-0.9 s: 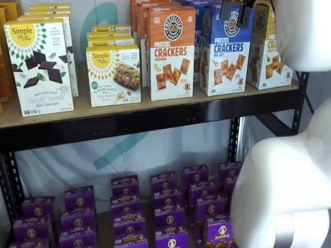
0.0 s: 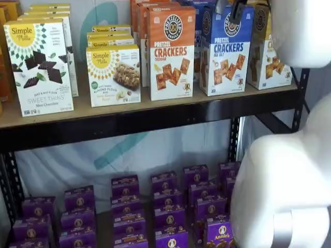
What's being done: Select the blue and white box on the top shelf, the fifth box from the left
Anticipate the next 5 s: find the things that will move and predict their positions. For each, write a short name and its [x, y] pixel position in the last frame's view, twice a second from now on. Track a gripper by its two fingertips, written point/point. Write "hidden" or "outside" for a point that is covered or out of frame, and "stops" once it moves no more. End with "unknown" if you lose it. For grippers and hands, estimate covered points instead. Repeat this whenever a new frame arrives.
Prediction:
black robot gripper: [234, 23]/[218, 13] [226, 12]/[212, 3] [227, 14]/[213, 4] [229, 18]/[215, 8] [231, 23]/[218, 12] [233, 27]/[220, 17] [233, 28]/[221, 19] [234, 30]/[222, 21] [233, 32]/[223, 24] [232, 36]/[223, 29] [231, 35]/[223, 28]

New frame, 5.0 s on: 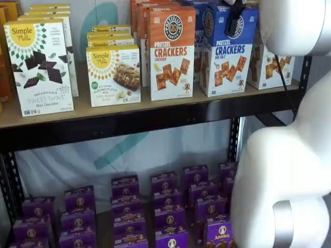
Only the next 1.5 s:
blue and white pretzel crackers box: [229, 51] [228, 51] [231, 51] [237, 57]
black robot gripper: [231, 35]/[223, 28] [229, 35]/[221, 29] [234, 34]/[226, 28] [241, 40]/[232, 34]

